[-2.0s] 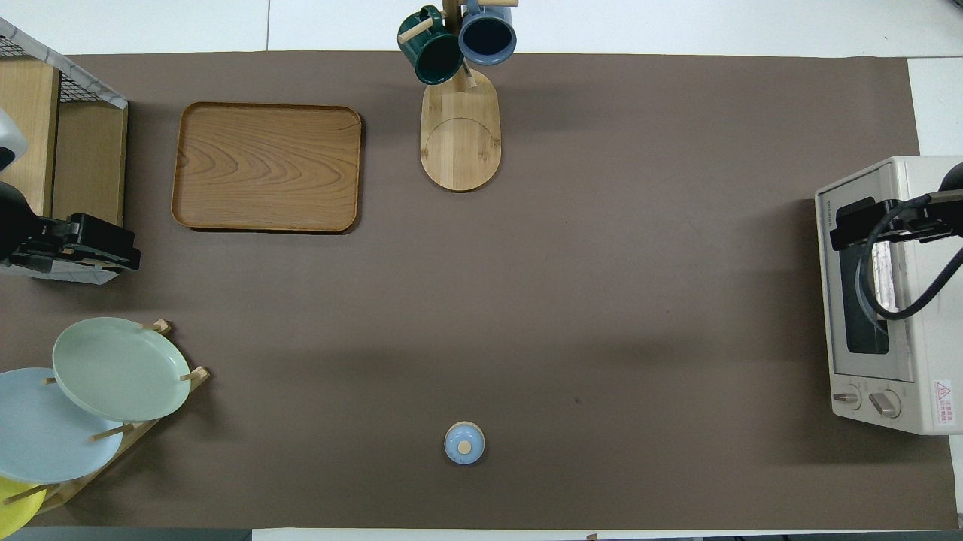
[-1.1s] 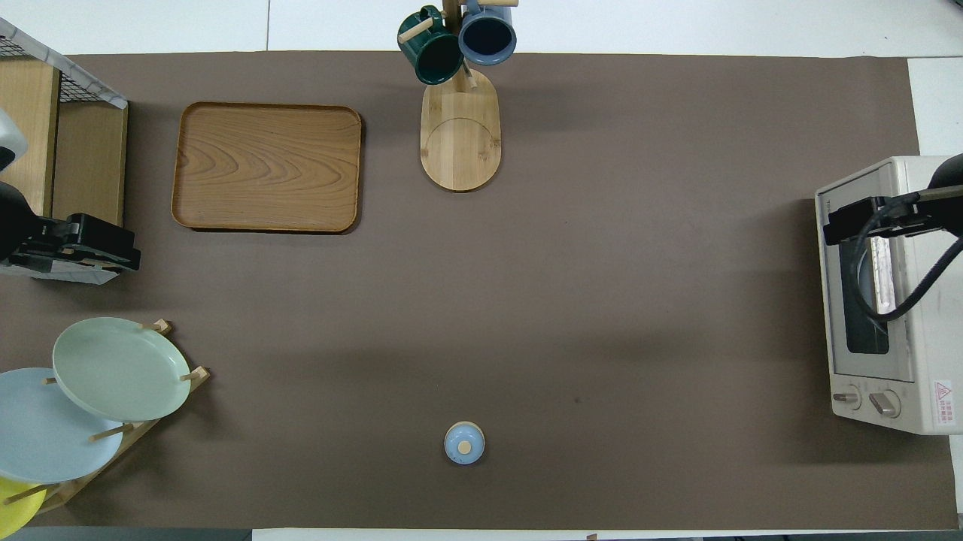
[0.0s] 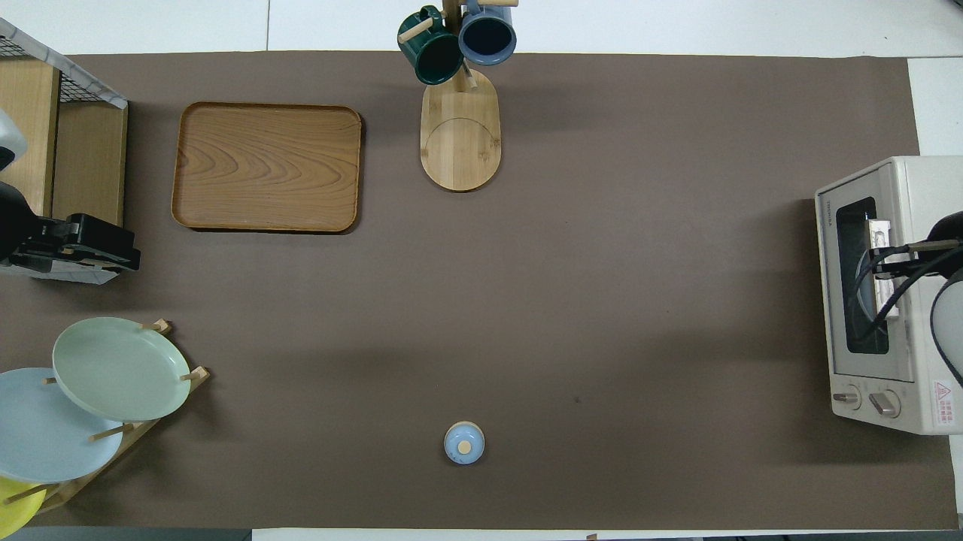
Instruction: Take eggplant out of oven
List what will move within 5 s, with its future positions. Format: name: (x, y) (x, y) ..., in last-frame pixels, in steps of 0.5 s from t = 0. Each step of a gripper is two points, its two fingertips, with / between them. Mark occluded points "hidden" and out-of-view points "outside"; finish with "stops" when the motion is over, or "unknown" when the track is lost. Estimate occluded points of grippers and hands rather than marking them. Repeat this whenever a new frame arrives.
toaster oven door: (864, 272) (864, 272) (864, 272) (860, 272) (833, 274) (804, 277) (783, 281) stops
robot's right gripper: (883, 270)/(883, 270) (884, 278)/(883, 278) (883, 283)/(883, 283) (877, 284)/(877, 284) (824, 285)/(824, 285) (762, 280)/(761, 280) (720, 274)/(720, 274) (718, 257)/(718, 257) (771, 263)/(742, 261) (818, 277)/(784, 271) (814, 277)/(790, 273)

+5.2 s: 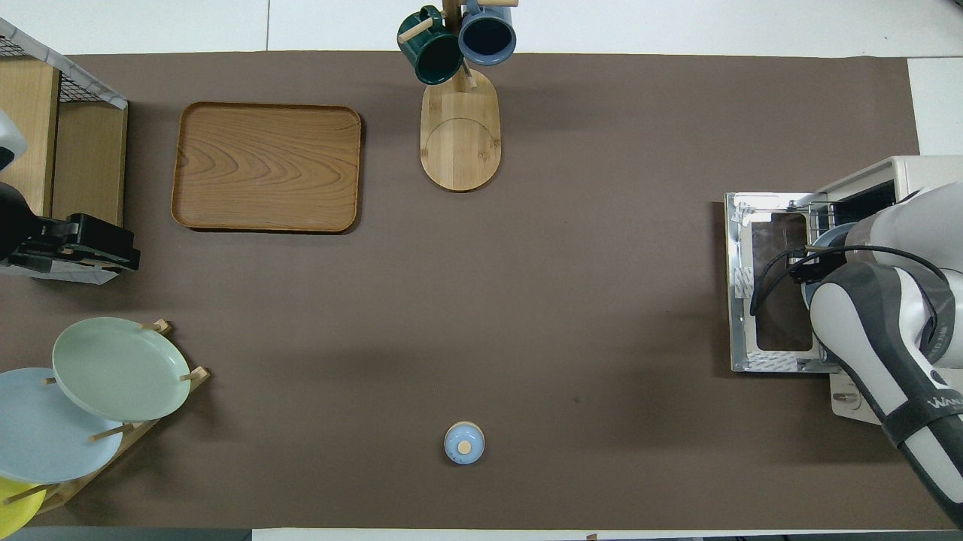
light blue plate: (856, 278) hidden hidden (564, 287) (485, 296) (474, 300) stops
dark purple eggplant: hidden hidden hidden (551, 275) (481, 291) (479, 300) stops
robot's left gripper: (129, 258)/(46, 261) (129, 258)/(45, 261) (129, 258)/(45, 261) (128, 258)/(45, 261) (127, 258)/(44, 261) (126, 256)/(42, 263) (159, 251)/(77, 254) (337, 271)/(267, 268) (455, 278)/(398, 278) (494, 301)/(441, 301) (495, 307)/(447, 307)
robot's right gripper: (806, 278)/(798, 277) (779, 271)/(776, 271) (655, 276)/(653, 276) (493, 295)/(492, 294) (431, 295)/(430, 295) (421, 301)/(403, 299) (567, 250)/(567, 250) (677, 268)/(676, 268) (707, 286)/(707, 286) (723, 285)/(722, 286) (723, 286)/(722, 286)

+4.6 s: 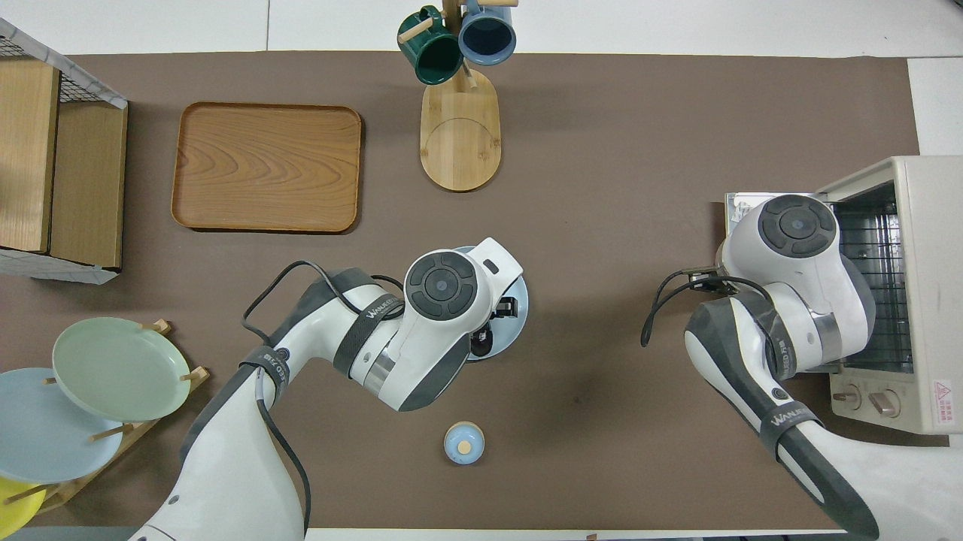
toaster oven door: (781, 283) (781, 283) (793, 278) (839, 273) (863, 272) stops
dark purple eggplant: (480, 304) (480, 304) (474, 299) (397, 232) (283, 178) (275, 159) stops
robot's left gripper: (496, 306)/(443, 306) (491, 308)/(452, 308) (479, 306)/(461, 306) (401, 235)/(381, 239) (288, 185)/(268, 189) (282, 166)/(264, 169) (282, 166)/(261, 170) (277, 161)/(230, 168) (214, 145)/(152, 155) (146, 194)/(69, 205) (151, 266)/(73, 275)
robot's right gripper: (723, 286)/(723, 286) (723, 286)/(722, 286) (746, 275)/(745, 275) (841, 256)/(840, 257) (886, 259)/(884, 259) (877, 243)/(856, 247) (897, 240)/(820, 250) (898, 237)/(819, 248) (911, 239)/(831, 248) stops

